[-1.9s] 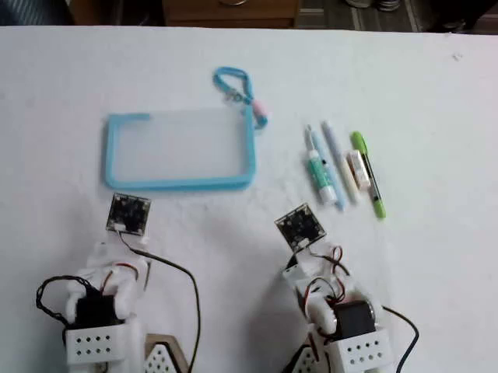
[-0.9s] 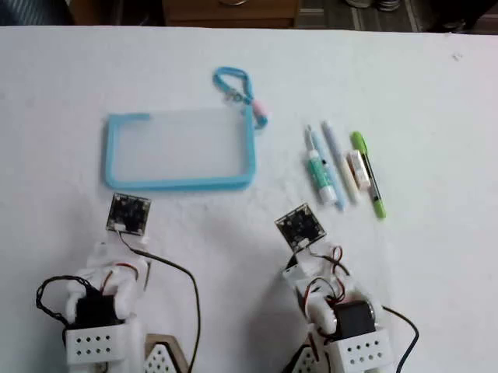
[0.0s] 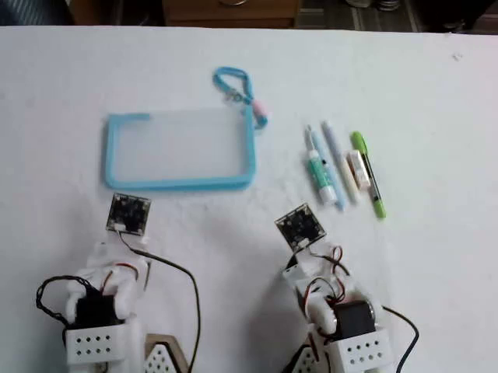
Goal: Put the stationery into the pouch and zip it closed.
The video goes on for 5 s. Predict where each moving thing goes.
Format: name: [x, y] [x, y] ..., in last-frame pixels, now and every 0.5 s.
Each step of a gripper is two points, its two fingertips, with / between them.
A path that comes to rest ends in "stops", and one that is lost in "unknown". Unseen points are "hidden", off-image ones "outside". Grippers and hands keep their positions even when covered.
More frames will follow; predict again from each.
right gripper: [291, 246]/[297, 243] [291, 246]/[297, 243] [291, 246]/[297, 243] [291, 246]/[297, 243] [291, 246]/[297, 243] [291, 246]/[297, 243] [291, 246]/[297, 243] [291, 244]/[297, 241] [290, 241]/[296, 238] [289, 234]/[295, 231] [287, 225]/[293, 222]

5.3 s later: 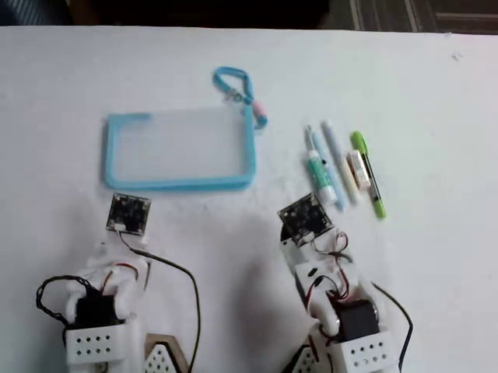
translucent pouch with blue trim: [181, 149] [181, 149] [181, 149] [179, 138] [176, 127] [183, 118] [191, 109] stops
right gripper: [286, 219]/[292, 216] [280, 171]/[288, 166] [254, 120]/[266, 115] [245, 110]/[256, 105] [236, 99]/[245, 96] [218, 114]/[228, 109] [200, 129]/[210, 122] [214, 124]/[228, 119] [237, 115]/[254, 112] [248, 111]/[267, 109] [241, 129]/[258, 125]

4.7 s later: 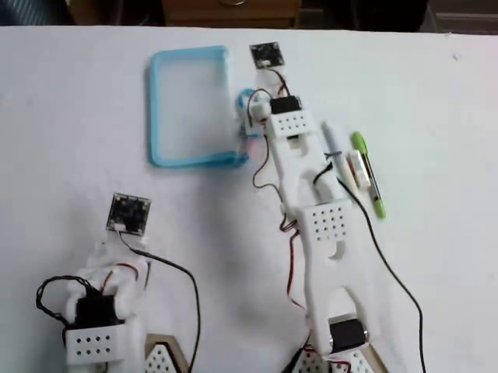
translucent pouch with blue trim: [192, 107] [188, 108] [188, 108] [188, 108] [188, 108] [188, 108] [188, 108] [195, 96] [215, 100] [261, 156] [257, 196]
right gripper: [250, 111]/[268, 108] [236, 141]/[251, 136] [240, 194]/[254, 191] [248, 184]/[262, 180] [257, 174]/[271, 169] [258, 157]/[271, 151] [256, 119]/[265, 115] [261, 71]/[268, 68] [277, 20]/[285, 19] [315, 0]/[326, 0] [295, 2]/[307, 0]

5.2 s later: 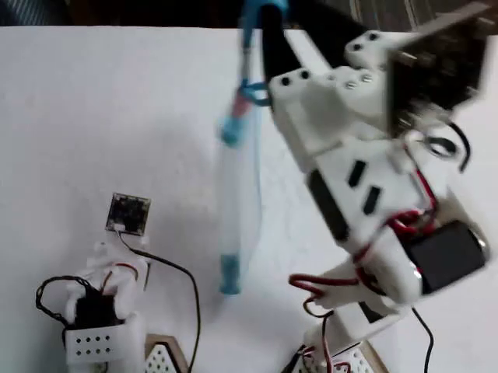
translucent pouch with blue trim: [238, 200] [217, 185] [218, 181] [219, 179] [243, 169] [240, 164] [226, 160] [207, 170] [186, 192] [168, 199] [154, 208]
left gripper: [129, 236]/[135, 237] [93, 206]/[100, 206] [98, 174]/[107, 172] [198, 171]/[214, 168] [229, 167]/[248, 163] [242, 157]/[257, 153] [223, 138]/[229, 136] [199, 145]/[209, 147] [176, 176]/[192, 183] [154, 180]/[179, 186] [125, 196]/[160, 201]
right gripper: [269, 4]/[280, 0] [247, 18]/[258, 11] [248, 19]/[260, 12] [256, 19]/[268, 12] [269, 16]/[280, 9] [271, 15]/[282, 9] [270, 15]/[281, 9] [271, 11]/[282, 7] [272, 3]/[283, 2] [229, 6]/[241, 4] [200, 9]/[212, 6]

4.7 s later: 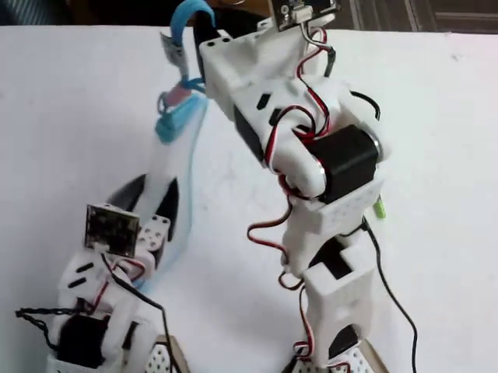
translucent pouch with blue trim: [162, 198] [149, 214] [172, 177] [190, 168] [195, 172] [198, 177] [206, 186] [216, 190] [222, 179] [190, 170] [190, 196]
left gripper: [146, 174]/[176, 178] [112, 210]/[150, 217] [75, 205]/[118, 203] [101, 128]/[141, 117] [134, 109]/[170, 100] [164, 108]/[197, 103] [183, 116]/[209, 116] [156, 132]/[173, 135] [77, 145]/[89, 145] [64, 197]/[89, 187] [48, 209]/[90, 193]
right gripper: [201, 10]/[212, 7] [200, 9]/[212, 6] [199, 2]/[211, 1] [197, 0]/[208, 0] [202, 0]/[214, 0] [210, 0]/[222, 0] [217, 0]/[230, 0] [230, 0]/[243, 0] [210, 0]/[223, 0] [175, 53]/[186, 47] [167, 70]/[178, 61]

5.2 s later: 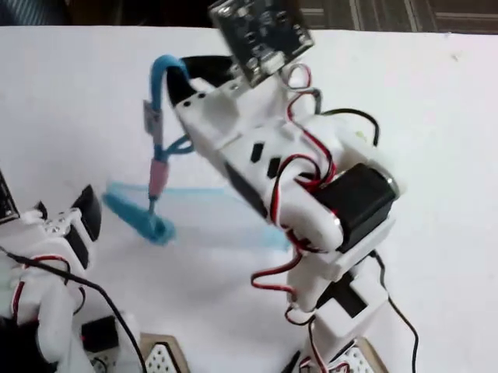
translucent pouch with blue trim: [199, 215] [184, 197] [183, 187] [195, 190] [185, 192] [155, 187] [150, 199] [152, 203] [164, 189] [190, 152] [202, 131]
left gripper: [40, 203]/[90, 185] [74, 196]/[122, 184] [96, 121]/[130, 107] [125, 116]/[149, 106] [135, 128]/[156, 118] [128, 121]/[151, 105] [145, 117]/[172, 99] [161, 116]/[190, 101] [167, 126]/[205, 113] [155, 159]/[205, 158] [132, 179]/[180, 180]
right gripper: [172, 67]/[183, 58] [196, 54]/[207, 46] [207, 50]/[218, 43] [210, 49]/[221, 41] [210, 49]/[221, 43] [211, 50]/[221, 45] [214, 50]/[224, 46] [239, 43]/[249, 40] [244, 42]/[254, 39] [228, 47]/[238, 43] [219, 47]/[229, 44]

